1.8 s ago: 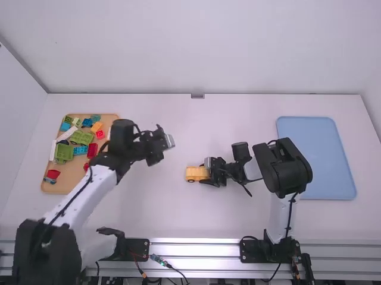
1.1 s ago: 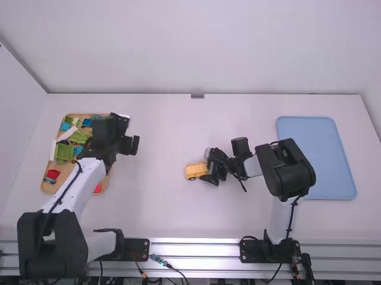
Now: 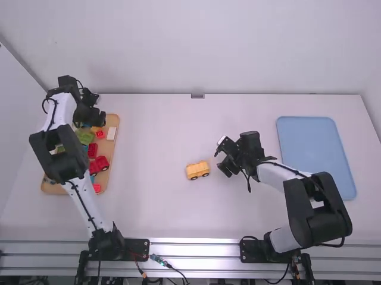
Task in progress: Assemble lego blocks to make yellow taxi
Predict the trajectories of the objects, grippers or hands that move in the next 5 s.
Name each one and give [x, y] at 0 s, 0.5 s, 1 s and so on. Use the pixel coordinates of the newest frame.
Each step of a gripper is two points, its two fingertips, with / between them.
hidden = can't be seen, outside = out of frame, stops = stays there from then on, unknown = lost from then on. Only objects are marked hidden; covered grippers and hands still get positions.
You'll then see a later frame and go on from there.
robot's left gripper: [85, 119]/[104, 124] [82, 114]/[103, 120] [79, 125]/[99, 129] [81, 124]/[99, 129] [86, 127]/[98, 130] [88, 126]/[99, 129] [90, 126]/[100, 129] [91, 127]/[98, 129] [91, 128]/[99, 130] [94, 127]/[101, 129] [94, 125]/[102, 127]

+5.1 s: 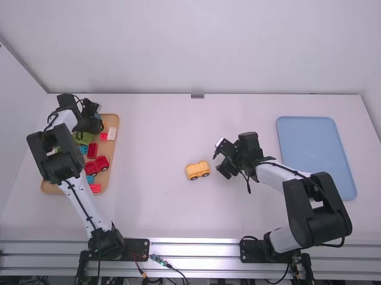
yellow lego block: hidden hidden hidden hidden hidden [179, 135] [188, 156] [189, 164] stops
robot's left gripper: [93, 124]/[103, 127] [98, 125]/[105, 127] [99, 124]/[103, 125] [98, 121]/[103, 122] [136, 118]/[140, 122] [175, 134]/[178, 140] [184, 153]/[186, 159] [185, 160]/[187, 167] [185, 162]/[186, 169] stops
robot's right gripper: [217, 166]/[229, 148] [217, 166]/[229, 148] [217, 166]/[229, 147] [215, 163]/[228, 145] [215, 159]/[226, 139] [215, 165]/[223, 146] [212, 169]/[214, 146] [205, 174]/[203, 152] [201, 180]/[197, 157] [199, 179]/[196, 159] [194, 179]/[192, 165]

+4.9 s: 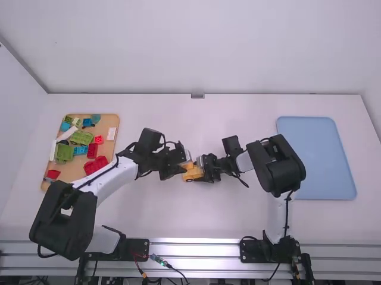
yellow lego block: [188, 166] [188, 166] [188, 168] [189, 170] [191, 168] [193, 167] [195, 166] [196, 166] [197, 166] stops
robot's left gripper: [184, 163]/[186, 169] [184, 163]/[186, 169] [184, 165]/[186, 172] [186, 165]/[187, 172] [187, 168]/[189, 174] [188, 165]/[190, 171] [189, 161]/[191, 167] [190, 163]/[191, 169] stops

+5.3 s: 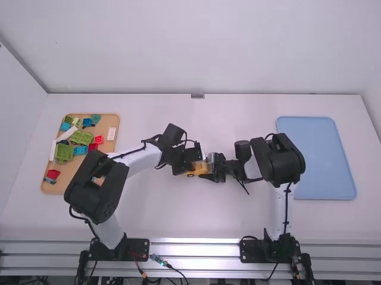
yellow wheeled car base: [197, 170] [196, 170] [197, 171] [197, 171] [198, 171] [198, 171] [198, 171] [199, 171] [199, 170] [198, 169] [213, 167]
yellow lego block: [199, 166] [199, 166] [200, 166] [201, 167] [201, 167] [201, 167] [200, 167] [200, 167] [199, 166] [198, 166] [213, 163]
robot's left gripper: [192, 162]/[193, 168] [193, 163]/[194, 169] [193, 163]/[194, 170] [195, 165]/[196, 171] [196, 164]/[196, 170] [196, 164]/[197, 170] [198, 165]/[198, 172] [189, 157]/[190, 178] [162, 138]/[168, 159] stops
robot's right gripper: [200, 175]/[201, 162] [198, 176]/[198, 163] [197, 176]/[197, 163] [199, 176]/[198, 163] [199, 176]/[199, 163] [199, 176]/[199, 163] [202, 177]/[202, 164] [202, 176]/[202, 163] [198, 180]/[197, 158] [192, 176]/[192, 165] [200, 167]/[201, 156]

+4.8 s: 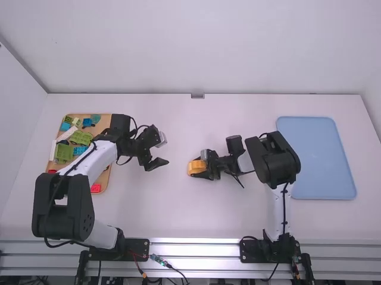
yellow wheeled car base: [199, 169] [235, 165] [270, 161] [299, 159] [300, 159] [301, 159] hidden hidden hidden hidden [301, 159]
yellow lego block: [198, 164] [234, 161] [271, 157] [300, 155] [302, 155] [304, 156] hidden hidden hidden hidden [306, 159]
robot's left gripper: [162, 140]/[168, 162] [162, 140]/[168, 162] [162, 137]/[168, 159] [161, 135]/[169, 156] [161, 135]/[169, 156] [158, 128]/[169, 147] [136, 113]/[158, 121] [123, 103]/[148, 108] [116, 111]/[137, 113] [118, 135]/[131, 136] [125, 161]/[128, 161]
robot's right gripper: [194, 173]/[194, 161] [229, 141]/[235, 131] [286, 147]/[300, 144] [292, 151]/[306, 150] [292, 151]/[310, 150] [290, 150]/[313, 152] [269, 131]/[292, 128] [238, 118]/[261, 109] [255, 130]/[275, 128] [262, 150]/[275, 150] [264, 174]/[267, 174]

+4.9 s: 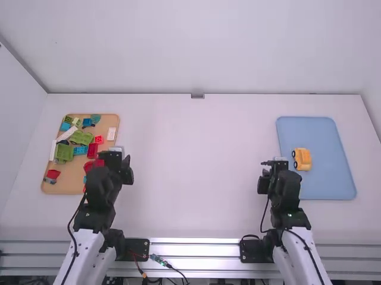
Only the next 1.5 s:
robot's left gripper: [123, 156]/[128, 156] [128, 171]/[128, 171] [125, 165]/[125, 165] [123, 163]/[123, 163]
robot's right gripper: [264, 170]/[269, 170] [267, 173]/[267, 173] [271, 167]/[271, 167] [274, 163]/[274, 163]

